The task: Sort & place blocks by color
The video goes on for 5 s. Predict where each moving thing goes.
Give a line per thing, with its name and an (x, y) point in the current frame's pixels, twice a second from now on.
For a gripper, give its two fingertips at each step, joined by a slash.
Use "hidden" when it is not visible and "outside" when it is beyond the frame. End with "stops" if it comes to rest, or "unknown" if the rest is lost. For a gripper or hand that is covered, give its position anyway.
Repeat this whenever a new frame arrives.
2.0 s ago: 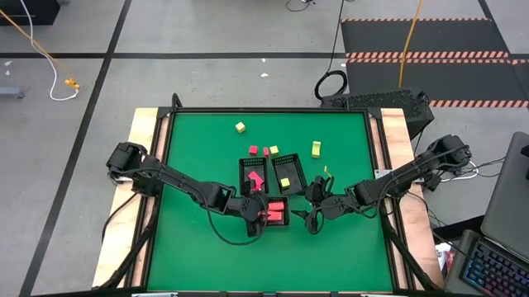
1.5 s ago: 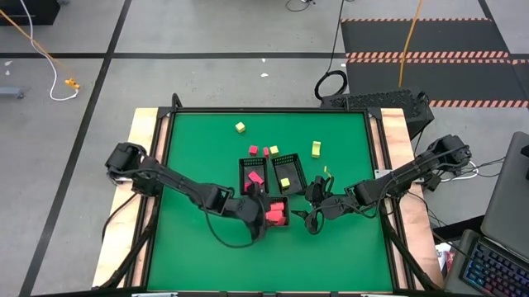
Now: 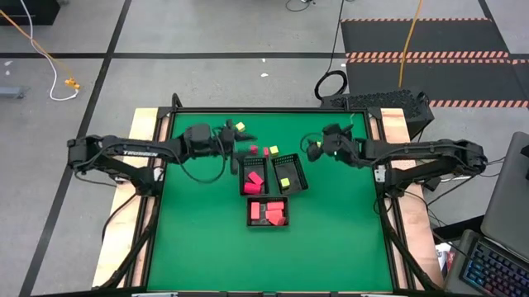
long yellow block: (316, 149) hidden hidden hidden hidden hidden hidden hidden hidden (292, 150) (291, 162)
robot's left gripper: (258, 138)/(260, 149) (251, 127)/(254, 138) (243, 134)/(245, 145) (243, 134)/(244, 146) (240, 129)/(243, 140) stops
robot's right gripper: (308, 140)/(322, 134) (312, 143)/(324, 139) (309, 148)/(321, 144) (305, 146)/(316, 139) (314, 145)/(327, 142) (310, 149)/(322, 146) (310, 152)/(322, 149) (313, 154)/(323, 151) (315, 153)/(321, 152) (302, 147)/(307, 144) (293, 168)/(298, 164)

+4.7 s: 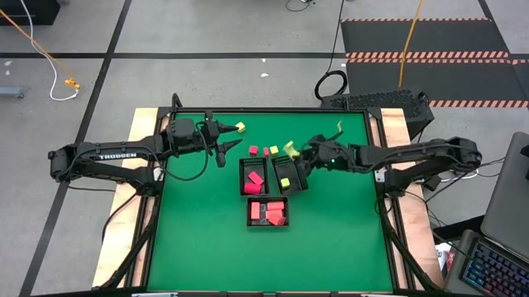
long yellow block: (292, 150) (291, 168) (295, 179) (295, 179) (295, 179) (295, 179) (295, 179) (295, 179) (296, 180) (298, 183) (298, 185)
robot's left gripper: (239, 128)/(243, 139) (239, 128)/(243, 139) (239, 126)/(243, 137) (237, 122)/(241, 133) (234, 118)/(239, 128) stops
robot's right gripper: (293, 155)/(297, 152) (293, 169)/(299, 163) (285, 146)/(292, 138) (273, 141)/(278, 132) (270, 147)/(274, 138) (272, 155)/(274, 146) (274, 152)/(275, 143) (273, 154)/(274, 144) (272, 155)/(272, 146) (273, 159)/(273, 150) (276, 149)/(276, 143)

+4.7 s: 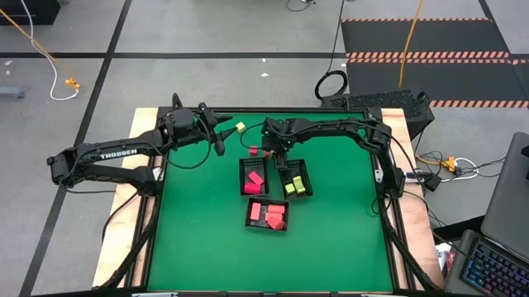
yellow cube: (290, 189) (290, 189) (290, 189) (290, 189) (288, 188) (284, 187) (281, 185) stops
robot's right gripper: (273, 157)/(273, 150) (278, 143)/(279, 137) (285, 161)/(286, 154) (290, 174)/(292, 165) (284, 183)/(285, 170) (280, 177)/(282, 166) (274, 175)/(277, 163) (271, 172)/(273, 160) (262, 153)/(268, 143) (263, 149)/(270, 141) (264, 148)/(271, 139)

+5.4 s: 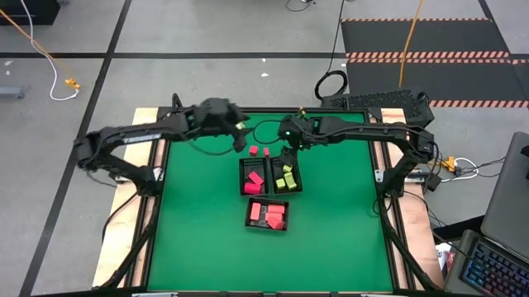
robot's left gripper: (250, 118)/(254, 128) (266, 131)/(264, 141) (268, 133)/(271, 137) (262, 136)/(267, 140) (283, 151)/(287, 156) (268, 134)/(275, 135) (269, 143)/(276, 143) (264, 143)/(272, 144) (258, 145)/(273, 147) (260, 148)/(272, 149) (260, 149)/(271, 151)
robot's right gripper: (283, 150)/(289, 139) (307, 155)/(315, 145) (310, 161)/(317, 152) (308, 166)/(314, 156) (305, 169)/(310, 159) (306, 177)/(310, 166) (312, 185)/(315, 173) stops

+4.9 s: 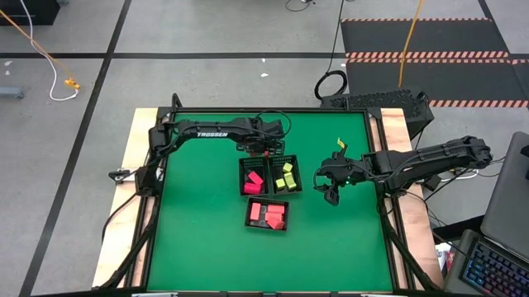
yellow cube: hidden hidden hidden hidden (240, 127) (240, 127) (240, 127) (237, 126) (232, 129) hidden (278, 162)
flat pink block: (266, 152) (269, 152) (277, 149) (282, 145) stops
robot's left gripper: (260, 149)/(271, 151) (265, 149)/(269, 149) (276, 143)/(280, 144) (278, 136)/(279, 136) (253, 130)/(258, 132) (234, 121)/(246, 126) (233, 122)/(244, 127) (233, 125)/(241, 129) (230, 129)/(235, 132) (258, 136)/(263, 139) (275, 162)/(279, 167)
robot's right gripper: (314, 188)/(317, 175) (314, 188)/(317, 175) (315, 188)/(318, 176) (316, 188)/(319, 176) (315, 181)/(320, 169) (314, 181)/(318, 169) (311, 177)/(316, 165) (311, 174)/(315, 163) (312, 175)/(316, 163) (315, 174)/(320, 162) (318, 168)/(323, 156)

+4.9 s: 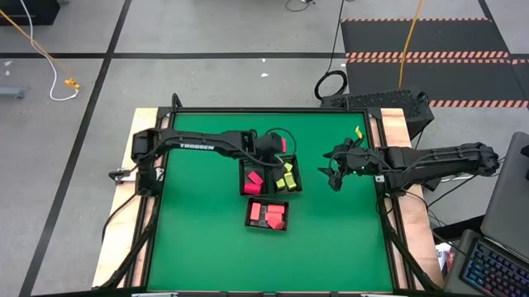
flat pink block: (282, 145) (282, 145) (282, 145) (282, 145) (282, 145) (282, 145) (282, 145) hidden hidden (267, 133) (256, 149)
robot's left gripper: (275, 160)/(279, 164) (273, 151)/(285, 165) (271, 120)/(280, 136) (251, 106)/(259, 122) (240, 112)/(247, 128) (238, 116)/(245, 131) (232, 117)/(238, 134) (227, 117)/(233, 135) stops
robot's right gripper: (318, 168)/(324, 156) (313, 161)/(318, 150) (295, 141)/(301, 131) (279, 129)/(286, 120) (272, 140)/(279, 132) (279, 143)/(288, 136) (275, 148)/(286, 144) (275, 152)/(286, 149) (280, 150)/(285, 147) (273, 140)/(278, 137) (255, 159)/(259, 155)

